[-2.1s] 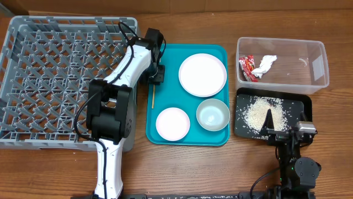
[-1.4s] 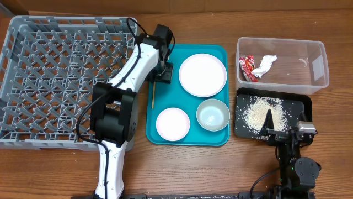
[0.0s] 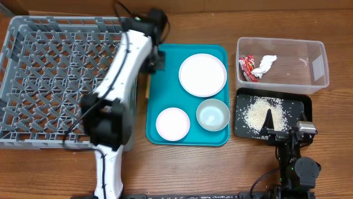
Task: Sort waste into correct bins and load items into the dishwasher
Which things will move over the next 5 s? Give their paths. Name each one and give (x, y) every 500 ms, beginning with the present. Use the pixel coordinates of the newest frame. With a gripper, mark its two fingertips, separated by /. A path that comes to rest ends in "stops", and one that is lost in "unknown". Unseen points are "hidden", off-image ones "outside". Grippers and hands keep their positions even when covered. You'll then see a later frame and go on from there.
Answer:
wooden chopstick: (149, 74) (118, 70) (122, 80) (122, 80) hidden (122, 80) stops
small pink bowl: (173, 124) (173, 124) (173, 124) (173, 124) (173, 124) (170, 124) (170, 124) (170, 123) (147, 109) (119, 90) (91, 72)
robot's left gripper: (146, 70)/(146, 70) (115, 67)/(115, 67) (111, 69)/(129, 69) (95, 83)/(121, 80) (136, 115)/(152, 114) (149, 122)/(157, 123) (146, 126)/(161, 127) (151, 121)/(159, 121) (155, 127)/(155, 127) (139, 99)/(139, 99) (80, 78)/(80, 78)

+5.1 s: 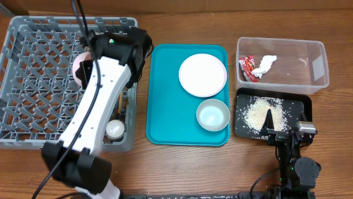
small pink bowl: (85, 69) (97, 71) (103, 72) (106, 77) (112, 85) (119, 92) stops
pale grey bowl: (213, 114) (213, 114) (213, 114) (213, 114) (213, 114) (212, 114) (210, 114) (207, 114) (206, 114) hidden hidden
robot's left gripper: (78, 76)/(78, 76) (90, 72)/(90, 72) (96, 77)/(97, 77) (92, 81)/(105, 83) (106, 70)/(129, 63) (162, 69)/(185, 70) (188, 107)/(203, 111) (187, 115)/(193, 117) (176, 106)/(176, 106) (116, 69)/(116, 69) (61, 92)/(61, 92)

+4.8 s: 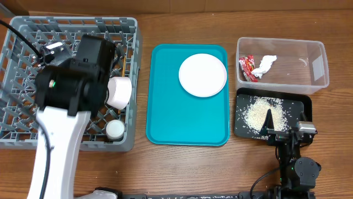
pale grey bowl: hidden hidden (87, 72) (89, 74) (97, 81) (102, 86) (102, 86) (102, 86) (102, 86) hidden (102, 86)
pale pink plate: (202, 75) (202, 75) (202, 75) (202, 75) (202, 75) (203, 75) (203, 77) (187, 74) (144, 64) (87, 50) (64, 60)
robot's left gripper: (58, 91)/(58, 91) (61, 78)/(61, 78) (74, 76)/(74, 76) (80, 76)/(80, 76) (89, 80)/(105, 81) (145, 62)/(167, 62) (175, 76)/(188, 76) (175, 82)/(175, 82) (117, 54)/(117, 54) (67, 60)/(67, 60) (45, 67)/(45, 67)

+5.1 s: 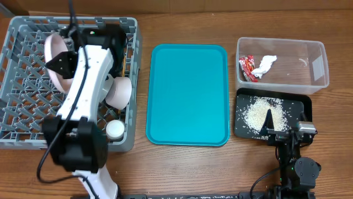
pale pink plate: (61, 63) (72, 77) (70, 78) stops
robot's left gripper: (49, 67)/(49, 67) (53, 65)/(67, 66) (83, 58)/(103, 58) (111, 57)/(142, 55) (122, 73)/(160, 81) (125, 34)/(166, 46) (93, 78)/(132, 88) (101, 109)/(135, 116) (111, 113)/(141, 119) stops

